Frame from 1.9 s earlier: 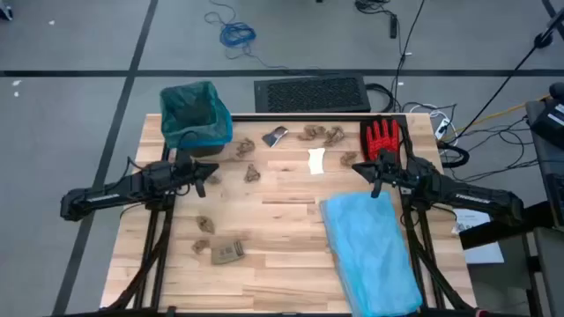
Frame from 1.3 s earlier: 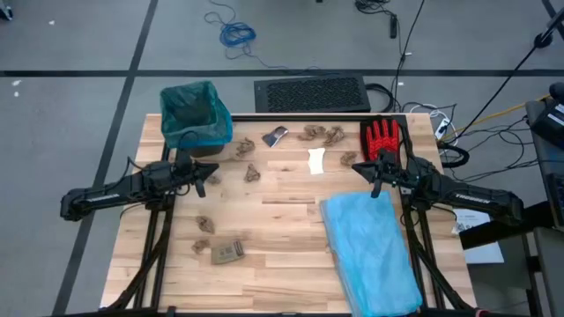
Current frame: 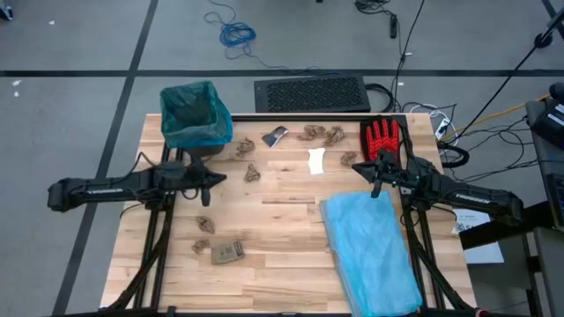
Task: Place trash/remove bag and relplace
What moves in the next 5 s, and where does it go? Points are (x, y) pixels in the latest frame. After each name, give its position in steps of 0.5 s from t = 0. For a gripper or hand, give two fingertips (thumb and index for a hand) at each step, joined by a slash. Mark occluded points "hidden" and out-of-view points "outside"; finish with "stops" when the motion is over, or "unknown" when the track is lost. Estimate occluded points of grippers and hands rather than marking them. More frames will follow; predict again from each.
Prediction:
robot's left gripper: (228, 178)/(228, 178) (219, 182)/(219, 182) (206, 178)/(208, 180) (201, 173)/(206, 177) (212, 176)/(214, 178) (234, 179)/(234, 179) (239, 159)/(239, 159) (211, 134)/(211, 134) (200, 117)/(200, 117) (191, 114)/(191, 114) (199, 107)/(204, 114)

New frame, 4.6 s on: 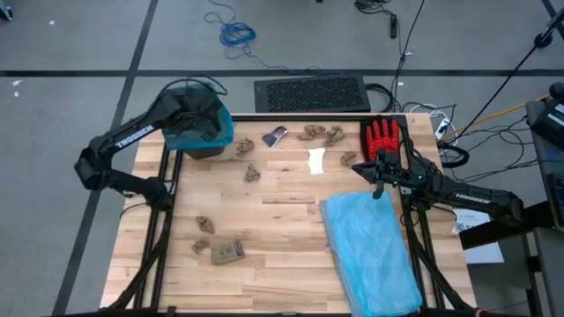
trash bin with blue liner: (197, 120) (197, 120) (197, 120) (197, 120) (197, 120) (197, 120) (197, 120) (197, 120) (197, 120) (201, 119) (220, 118)
crumpled brown paper: (205, 225) (205, 225) (205, 225) (205, 225) (207, 225) (213, 228) (219, 231) hidden hidden hidden hidden
robot's left gripper: (195, 116)/(196, 117) (198, 106)/(205, 113) (217, 114)/(222, 123) (223, 177)/(227, 185) (203, 208)/(209, 216) (196, 216)/(201, 223) (208, 220)/(208, 221) (221, 166)/(221, 166) (187, 112)/(187, 112) (198, 114)/(199, 115) (232, 122)/(232, 122)

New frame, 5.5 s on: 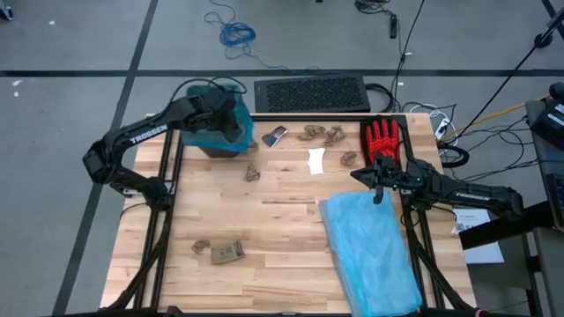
trash bin with blue liner: (218, 121) (216, 119) (224, 126) (228, 130) stops
crumpled brown paper: (248, 146) (248, 146) (256, 151) (259, 152) (259, 152) (259, 152) (259, 152) hidden hidden hidden hidden
robot's left gripper: (222, 119)/(222, 119) (220, 108)/(220, 109) (235, 130)/(235, 130) (231, 125)/(232, 126) (229, 108)/(233, 113) (231, 113)/(231, 113) (241, 122)/(241, 122) (229, 111)/(229, 111) (223, 115)/(223, 115) stops
robot's right gripper: (350, 174)/(350, 174) (350, 173)/(350, 173) (350, 173)/(350, 173) (350, 173)/(350, 173) (350, 173)/(350, 168) (340, 170)/(341, 165) (303, 164)/(305, 158) (267, 162)/(270, 151) (258, 162)/(261, 152) (263, 161)/(263, 160) (284, 178)/(284, 178)

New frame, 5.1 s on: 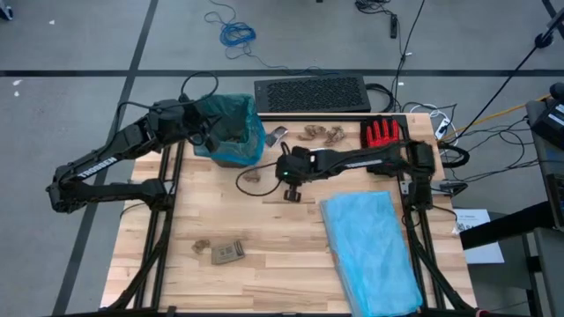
crumpled brown paper: hidden (255, 129) (233, 115) hidden hidden hidden hidden hidden hidden hidden hidden
hand on the right: outside outside outside outside outside (327, 315)/(310, 299) (331, 309)/(312, 288) (329, 307)/(308, 287) stops
robot's right gripper: (286, 175)/(286, 175) (259, 133)/(259, 133) (235, 125)/(236, 122) (256, 140)/(256, 126) (287, 145)/(285, 135) (287, 137)/(285, 127) (288, 133)/(287, 125) (285, 131)/(285, 128) (285, 130)/(285, 127) (285, 130)/(283, 124) (282, 130)/(282, 129)

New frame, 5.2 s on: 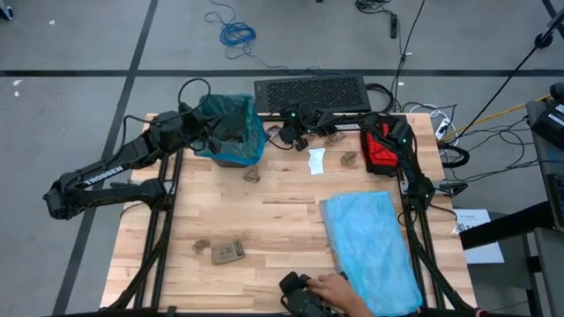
trash bin with blue liner: (229, 130) (229, 130) (229, 130) (229, 130) (229, 130) (229, 130) (229, 130) (229, 130) (237, 131) (251, 132) (263, 133)
silver foil wrapper: (271, 135) (271, 122) (269, 99) (238, 95) (231, 125) (232, 133) (232, 133) (232, 133) (241, 135) (255, 136) (265, 135)
crumpled brown paper: (312, 132) (312, 132) (312, 132) (312, 132) (312, 132) (312, 132) (312, 132) (312, 132) hidden hidden (272, 108)
hand on the right: (325, 306)/(306, 287) (336, 306)/(318, 287) (330, 315)/(317, 304) (297, 315)/(285, 312) (280, 315)/(269, 310) (326, 313)/(312, 299) (359, 313)/(345, 293) (365, 315)/(352, 296) outside outside outside
robot's left gripper: (222, 117)/(222, 117) (222, 117)/(222, 117) (220, 114)/(220, 114) (220, 106)/(220, 106) (214, 104)/(214, 104) (209, 106)/(209, 106) (206, 110)/(206, 110) (198, 109)/(198, 109) (212, 112)/(212, 112) (226, 112)/(226, 112) (238, 113)/(238, 113)
robot's right gripper: (282, 128)/(282, 128) (288, 116)/(288, 116) (282, 92)/(282, 92) (248, 92)/(248, 92) (240, 102)/(241, 96) (283, 117)/(283, 108) (310, 128)/(313, 120) (311, 134)/(315, 127) (315, 135)/(315, 135) (303, 116)/(303, 116) (270, 100)/(270, 99)

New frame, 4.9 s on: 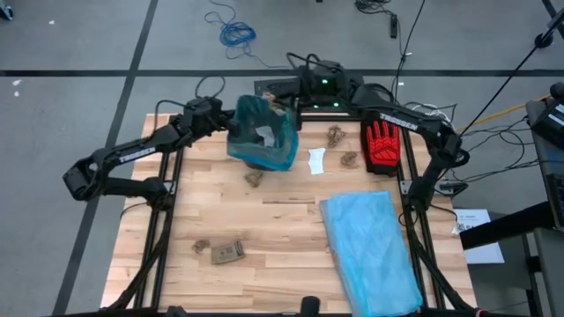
crumpled brown paper: (273, 103) (265, 128) (262, 138) stops
crumpled brown paper: (336, 136) (336, 136) hidden hidden hidden hidden (325, 107) (309, 108) (282, 110) (267, 123) (270, 140)
robot's left gripper: (236, 112)/(236, 112) (239, 111)/(239, 111) (234, 98)/(236, 100) (227, 101)/(229, 103) (227, 101)/(229, 103) (227, 102)/(229, 104) (226, 102)/(229, 104) (226, 101)/(229, 104) (226, 102)/(229, 104) (232, 107)/(234, 110) (245, 158)/(245, 162)
robot's right gripper: (273, 98)/(273, 98) (269, 104)/(273, 92) (310, 125)/(313, 116) (332, 138)/(336, 130) (334, 140)/(340, 132) (338, 141)/(338, 141) (335, 121)/(335, 121) (300, 112)/(300, 112) (272, 103)/(272, 102) (268, 118)/(270, 106) (290, 119)/(292, 103)

